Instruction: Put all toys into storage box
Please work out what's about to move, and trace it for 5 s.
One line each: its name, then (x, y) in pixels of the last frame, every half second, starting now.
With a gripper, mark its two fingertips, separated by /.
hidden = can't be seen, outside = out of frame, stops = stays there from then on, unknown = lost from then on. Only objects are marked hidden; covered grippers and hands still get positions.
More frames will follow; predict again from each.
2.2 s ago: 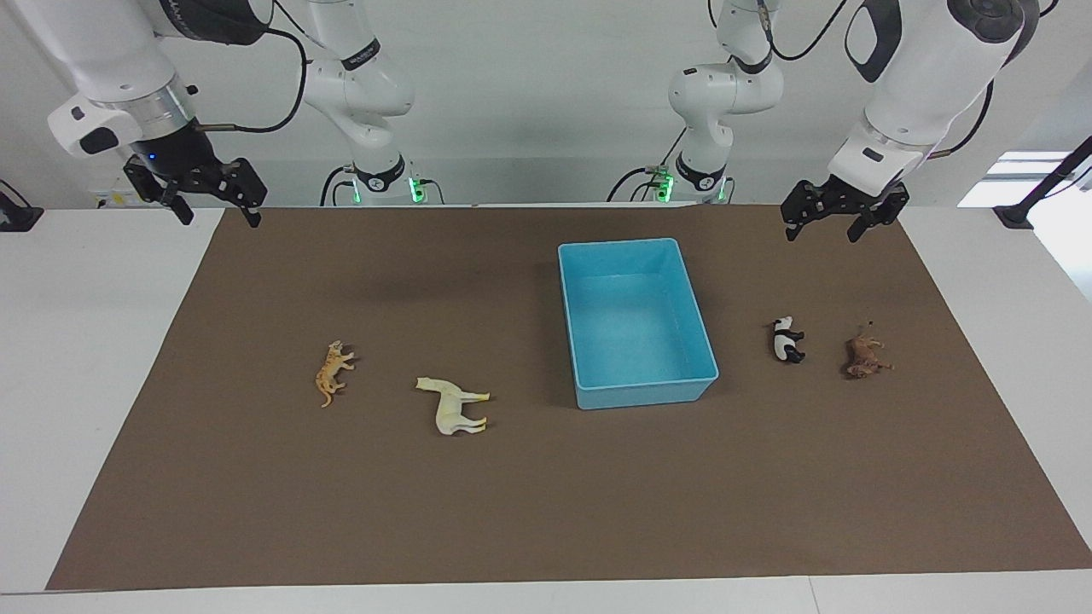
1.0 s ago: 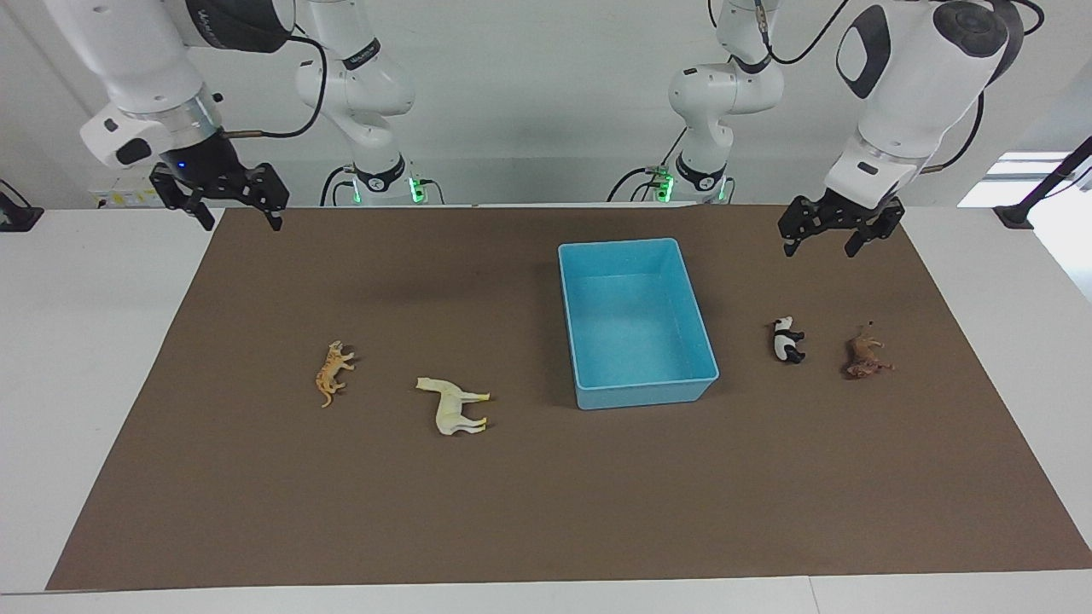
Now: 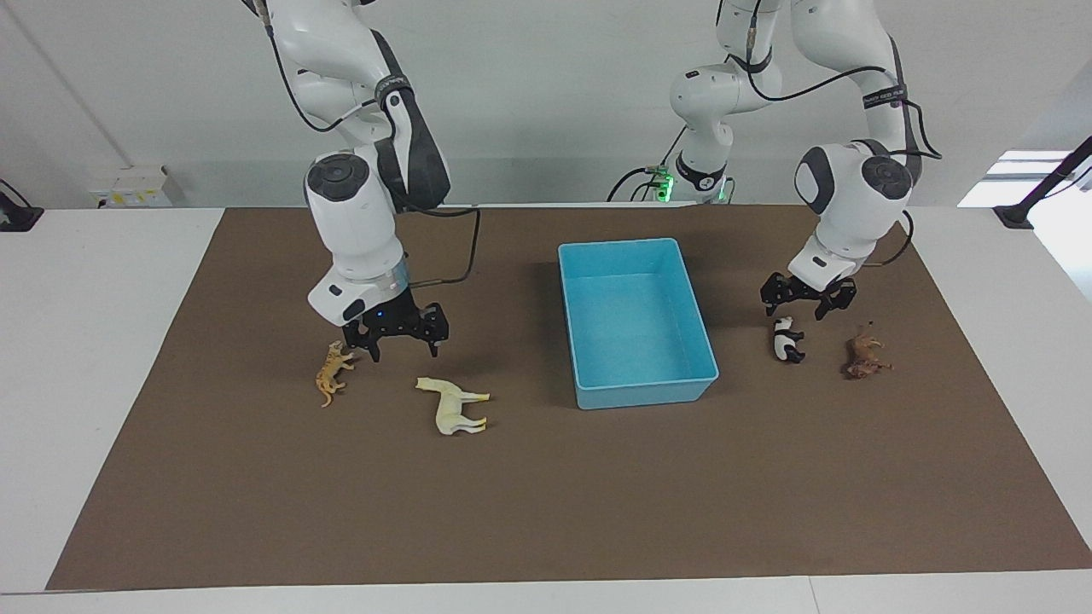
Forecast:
cream toy horse: (452, 406) (452, 406) (452, 406) (453, 406) (454, 408) (447, 404) (432, 372) (524, 320) (604, 317) (619, 353) (616, 360)
black and white toy panda: (787, 339) (787, 339) (787, 339) (791, 338) (778, 326) (687, 304) (615, 312) (614, 305) (623, 305) stops
robot's left gripper: (772, 313)/(818, 316) (766, 321)/(810, 322) (762, 325)/(801, 325) (773, 330)/(788, 330) (768, 310)/(785, 309) (645, 284)/(663, 281) (642, 292)/(688, 285) (816, 317)/(868, 318) (849, 348)/(902, 355) (855, 343)/(905, 349) (847, 343)/(895, 348)
robot's right gripper: (376, 358)/(429, 354) (408, 398)/(459, 396) (424, 404)/(474, 400) (425, 410)/(474, 406) (433, 413)/(463, 411) (434, 411)/(456, 409) (406, 366)/(431, 366) (532, 309)/(557, 309) (609, 321)/(631, 320) (591, 314)/(639, 318) (446, 339)/(503, 351)

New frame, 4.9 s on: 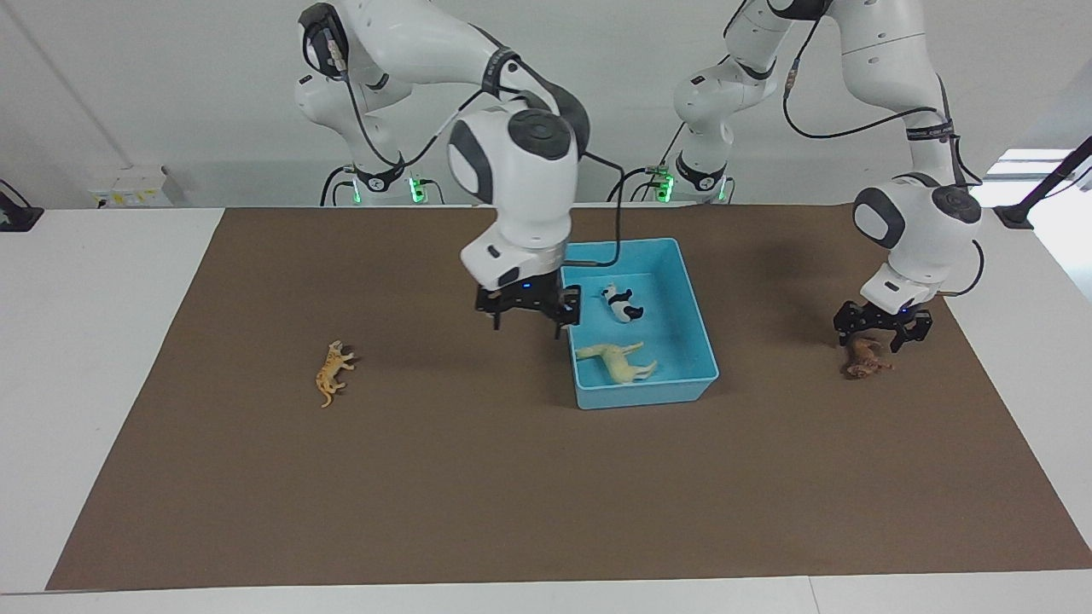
orange toy tiger: (334, 370) (334, 370) (334, 370) (334, 370) (334, 371) (331, 373) (355, 366) (518, 314) (605, 304) (589, 312) (585, 310)
brown toy lion: (865, 355) (865, 355) (871, 357) (867, 358) (796, 336) (680, 302) (655, 302) stops
robot's left gripper: (846, 343)/(894, 348) (841, 342)/(888, 347) (853, 348)/(869, 350) (851, 355)/(859, 355) (741, 317)/(746, 317) (643, 289)/(676, 283) (761, 267)/(813, 256) (780, 256)/(834, 248) (785, 259)/(841, 255) stops
robot's right gripper: (505, 326)/(560, 335) (344, 375)/(394, 395) (316, 375)/(356, 396) (317, 371)/(357, 388) (312, 373)/(351, 389) (322, 383)/(346, 392) (336, 374)/(364, 383) (507, 318)/(540, 324) (605, 310)/(634, 314) (583, 308)/(631, 318) (415, 341)/(475, 345)

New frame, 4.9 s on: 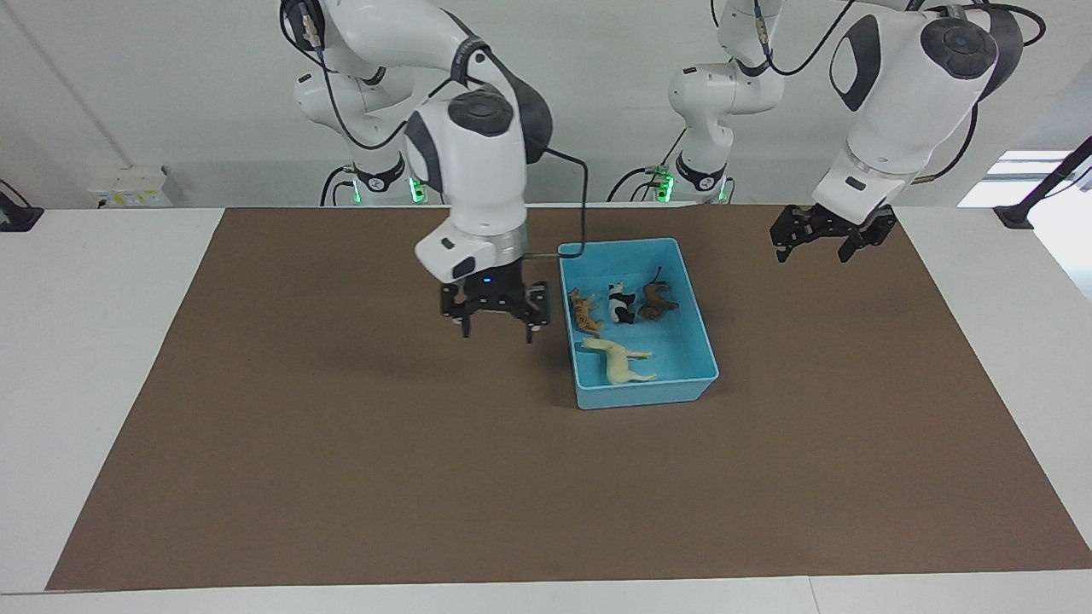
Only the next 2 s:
robot's right gripper: (474, 334)/(531, 340) (286, 335)/(350, 339) (197, 239)/(264, 240) (186, 245)/(250, 248) (192, 231)/(254, 235)

